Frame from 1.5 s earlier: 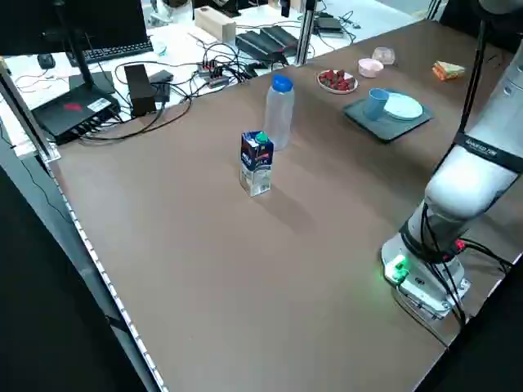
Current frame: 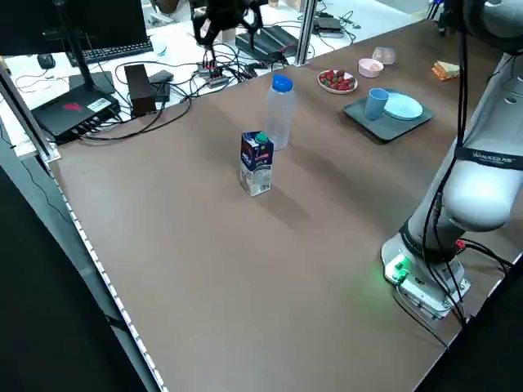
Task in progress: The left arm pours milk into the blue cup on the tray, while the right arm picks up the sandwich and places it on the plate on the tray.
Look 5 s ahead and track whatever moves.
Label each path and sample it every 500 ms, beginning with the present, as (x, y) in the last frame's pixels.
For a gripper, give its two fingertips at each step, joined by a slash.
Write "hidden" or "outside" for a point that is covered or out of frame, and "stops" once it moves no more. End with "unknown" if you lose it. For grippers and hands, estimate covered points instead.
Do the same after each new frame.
blue and white milk carton: (257, 163) (257, 163) (257, 163) (257, 163) (257, 163) (257, 163) (257, 163) (257, 163) (257, 163) (259, 161) (259, 152)
robot's left gripper: (247, 50)/(213, 60) (227, 95)/(194, 103) (210, 130)/(179, 127) (211, 152)/(185, 142) (221, 159)/(197, 150) (233, 170)/(213, 156) (237, 174)/(219, 158) (246, 177)/(228, 161) (254, 178)/(236, 163) (263, 173)/(245, 159) (267, 167)/(250, 153)
robot's right gripper: (450, 35)/(441, 38) (445, 50)/(435, 53) (447, 62)/(438, 64) (449, 65)/(440, 68) (450, 69)/(442, 72) (450, 70)/(449, 71) (451, 62)/(449, 63) (446, 51)/(445, 52) (429, 62)/(428, 62) (402, 83)/(400, 84) (401, 89)/(399, 90)

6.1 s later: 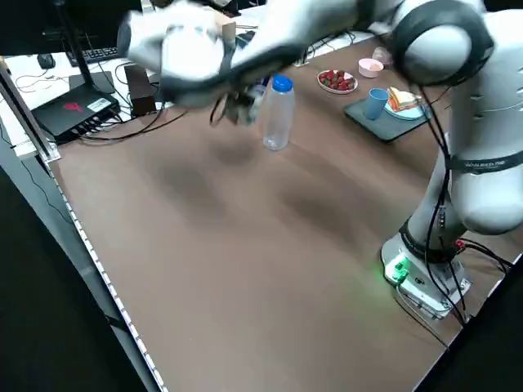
blue and white milk carton: (249, 93) (292, 71) (334, 48) (351, 60) (363, 78) (369, 83) (370, 84) (369, 83) (364, 78) (356, 68) (338, 52)
robot's left gripper: (253, 96)/(241, 87) (308, 45)/(294, 41) (340, 51)/(325, 49) (354, 75)/(340, 71) (363, 91)/(350, 86) (368, 92)/(356, 86) (370, 96)/(358, 89) (367, 94)/(355, 88) (367, 94)/(355, 88) (357, 82)/(344, 77) (347, 50)/(331, 50)
robot's right gripper: (418, 54)/(408, 57) (450, 15)/(443, 18) outside outside outside stops

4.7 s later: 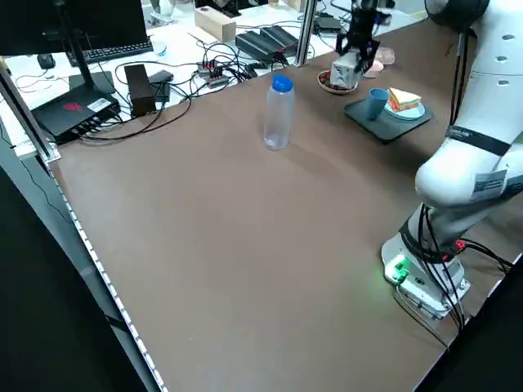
blue and white milk carton: (353, 65) (331, 46) (308, 37) (280, 85) (256, 129) (255, 140) (254, 149) (252, 152) stops
robot's left gripper: (355, 72)/(341, 69) (342, 45)/(326, 45) (307, 34)/(293, 31) (260, 86)/(246, 78) (259, 137)/(248, 128) (258, 154)/(247, 143) (260, 158)/(249, 147) (258, 170)/(242, 153) (242, 181)/(224, 163) (221, 136)/(201, 117) (260, 59)/(240, 47)

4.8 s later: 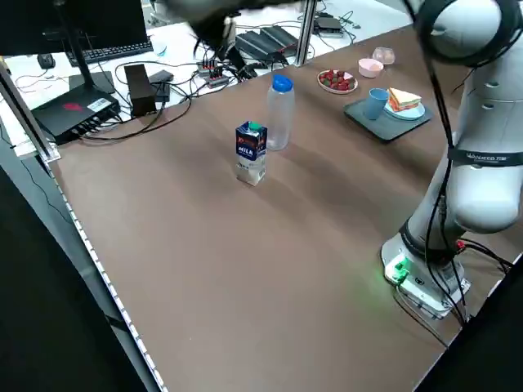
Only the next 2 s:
robot's left gripper: (238, 79)/(218, 64) (289, 48)/(267, 42) (331, 37)/(302, 38) (331, 23)/(302, 24) (330, 5)/(303, 7)

